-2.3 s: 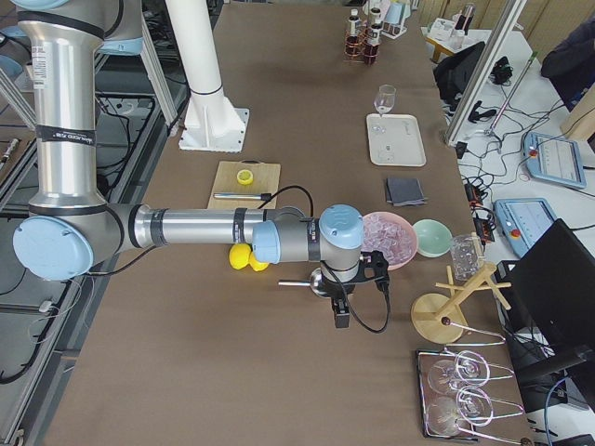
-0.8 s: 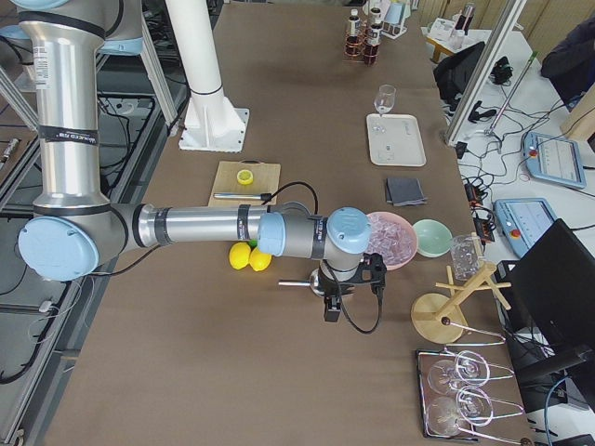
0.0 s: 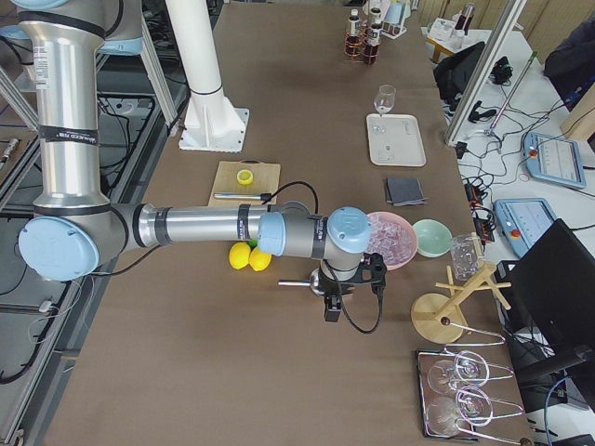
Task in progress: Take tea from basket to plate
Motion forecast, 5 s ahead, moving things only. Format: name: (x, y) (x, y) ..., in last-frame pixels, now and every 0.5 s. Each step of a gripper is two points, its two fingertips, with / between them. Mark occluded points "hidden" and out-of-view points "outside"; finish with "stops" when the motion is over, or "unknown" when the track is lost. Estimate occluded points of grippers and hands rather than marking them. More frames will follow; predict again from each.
copper wire basket: (362, 42) (362, 42) (362, 42) (362, 42) (362, 42) (362, 42) (362, 42) (359, 39) (356, 35) (360, 35) (340, 51)
tea bottle with white cap: (372, 42) (372, 42) (372, 42) (372, 42) (372, 42) (372, 42) (372, 42) (370, 38) (367, 34) (373, 32) (355, 50)
tea bottle with white cap: (352, 33) (352, 33) (352, 33) (352, 33) (352, 33) (352, 33) (352, 33) (350, 30) (348, 26) (351, 25) (332, 39)
tea bottle with white cap: (371, 30) (371, 30) (371, 30) (371, 30) (371, 30) (371, 30) (371, 30) (369, 26) (366, 22) (368, 20) (350, 33)
robot's right gripper: (328, 282)/(329, 315) (331, 272)/(332, 305) (341, 243)/(346, 274) (352, 224)/(361, 252) (350, 212)/(359, 238) (350, 209)/(358, 234) (349, 212)/(357, 237) stops

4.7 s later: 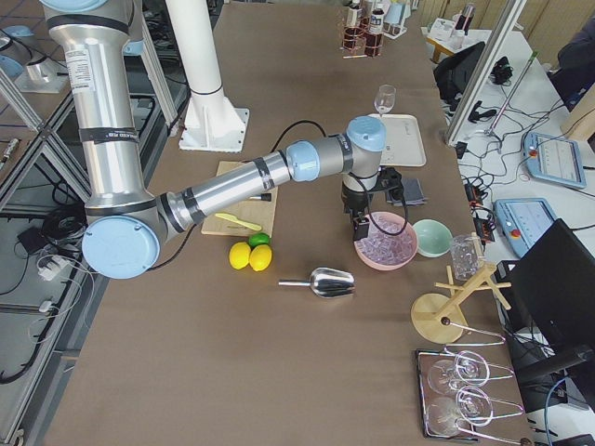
copper wire basket: (361, 34) (330, 58) (328, 80) (324, 92) (316, 96) (309, 101) (308, 107) (310, 113) (313, 116) (316, 117) (319, 119)
tea bottle with white cap: (375, 32) (346, 58) (343, 80) (338, 93) (330, 100) (323, 107) (321, 112) (322, 118) (325, 120) (329, 121) (332, 123)
tea bottle with white cap: (351, 25) (324, 45) (319, 69) (314, 82) (307, 87) (301, 91) (300, 97) (302, 104) (304, 107) (307, 109) (309, 111)
tea bottle with white cap: (369, 19) (342, 39) (338, 59) (334, 71) (328, 77) (323, 83) (321, 90) (322, 96) (323, 98) (326, 99) (328, 100)
robot's left gripper: outside (343, 3)/(348, 3) (331, 25)/(336, 25) (318, 44)/(324, 45) (319, 44)/(324, 44) (317, 51)/(322, 52) (317, 60)/(323, 61) (319, 65)/(324, 66) (320, 67)/(326, 68) (323, 71)/(328, 71) (323, 71)/(328, 72)
robot's right gripper: (348, 214)/(356, 239) (348, 215)/(356, 240) (348, 216)/(356, 241) (348, 218)/(356, 243) (347, 218)/(356, 243) (347, 218)/(356, 243) (351, 200)/(359, 224) (351, 153)/(360, 174) (344, 127)/(355, 148) (333, 101)/(349, 119) (325, 89)/(341, 103)

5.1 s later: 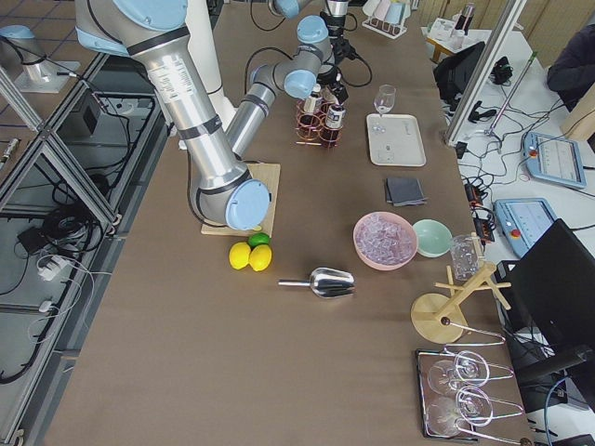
robot's right gripper: (324, 88)/(341, 103) (327, 90)/(343, 102) (331, 96)/(348, 106) (326, 96)/(343, 106) (328, 98)/(344, 108) stops

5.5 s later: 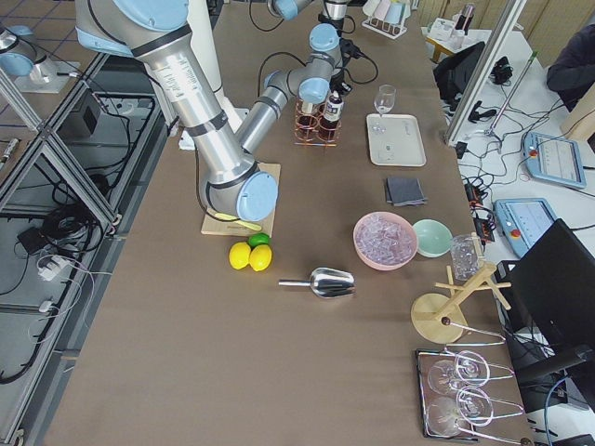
copper wire basket: (319, 119) (321, 120) (321, 120) (321, 120) (321, 120) (321, 120) (321, 120) (321, 120) (321, 120) (325, 112) (335, 95)
tea bottle with white cap: (331, 115) (341, 105) (355, 100) (370, 96) (386, 103) (403, 112) (406, 121) (402, 128) (401, 131) stops
tea bottle with white cap: (308, 112) (310, 112) (310, 112) (310, 112) (310, 112) (310, 112) (310, 112) (310, 112) (310, 112) (315, 104) (326, 87)
tea bottle with white cap: hidden (328, 100) (328, 100) (328, 100) (328, 100) (328, 100) (328, 100) (328, 100) (328, 100) (334, 92) (346, 76)
robot's left gripper: (321, 73)/(327, 73) (321, 73)/(327, 73) (321, 73)/(327, 73) (321, 73)/(327, 73) (322, 73)/(327, 73) (322, 73)/(327, 74) (322, 73)/(328, 74) (322, 74)/(327, 74) (322, 74)/(327, 74) (323, 72)/(328, 72) (334, 51)/(340, 52)
robot's right gripper: (334, 92)/(341, 97) (344, 82)/(351, 87) (353, 70)/(360, 75) (371, 68)/(378, 73) (398, 74)/(406, 79) (414, 84)/(421, 89) (410, 96)/(417, 100) (406, 105)/(413, 110) (404, 108)/(410, 112) stops

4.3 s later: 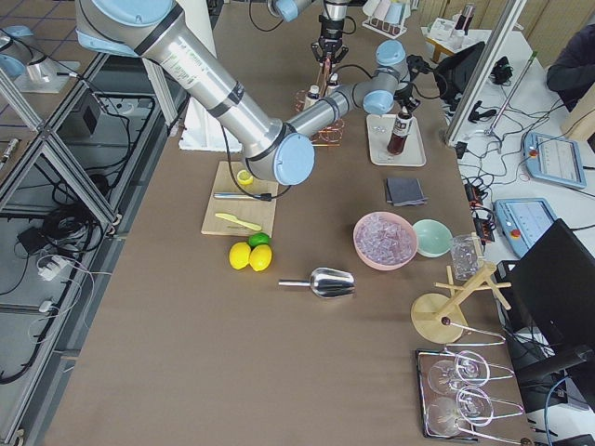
copper wire basket: (321, 120) (330, 103) (340, 86) (342, 67) (342, 48) (350, 41) (362, 36) (373, 32) (374, 39) (373, 46) (373, 48)
tea bottle with white cap: (310, 112) (321, 95) (331, 78) (334, 59) (335, 41) (343, 33) (354, 30) (364, 26) (366, 32) (365, 39) (365, 41)
tea bottle with white cap: (328, 100) (340, 84) (352, 67) hidden hidden hidden hidden (384, 24) (383, 30) (382, 37) (381, 39)
robot's left gripper: (322, 74)/(327, 74) (328, 63)/(334, 63) (339, 36)/(344, 36) (347, 12)/(352, 12) outside outside outside outside outside stops
robot's right gripper: (403, 108)/(409, 112) (402, 109)/(408, 113) (398, 104)/(409, 111) (391, 96)/(409, 109) (383, 89)/(400, 102) (378, 104)/(394, 123) (376, 150)/(389, 173) (361, 198)/(370, 224) (343, 239)/(344, 269) (335, 263)/(330, 293) (333, 271)/(327, 301)

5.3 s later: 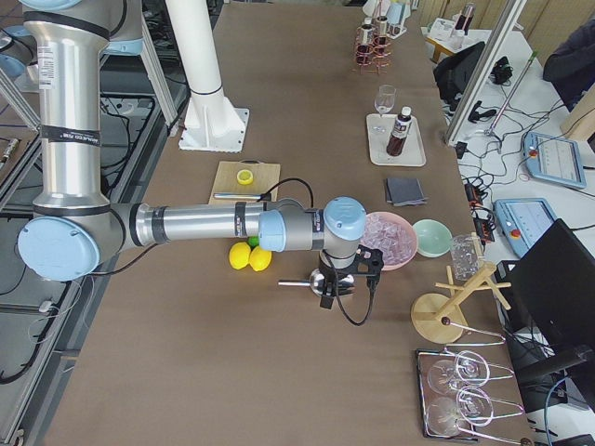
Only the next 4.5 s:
robot's right gripper: (333, 273)/(327, 303) (333, 273)/(328, 303) (336, 273)/(330, 303) (335, 271)/(330, 301) (335, 270)/(330, 299) (335, 270)/(331, 300) (336, 277)/(336, 308) (328, 294)/(330, 326) stops

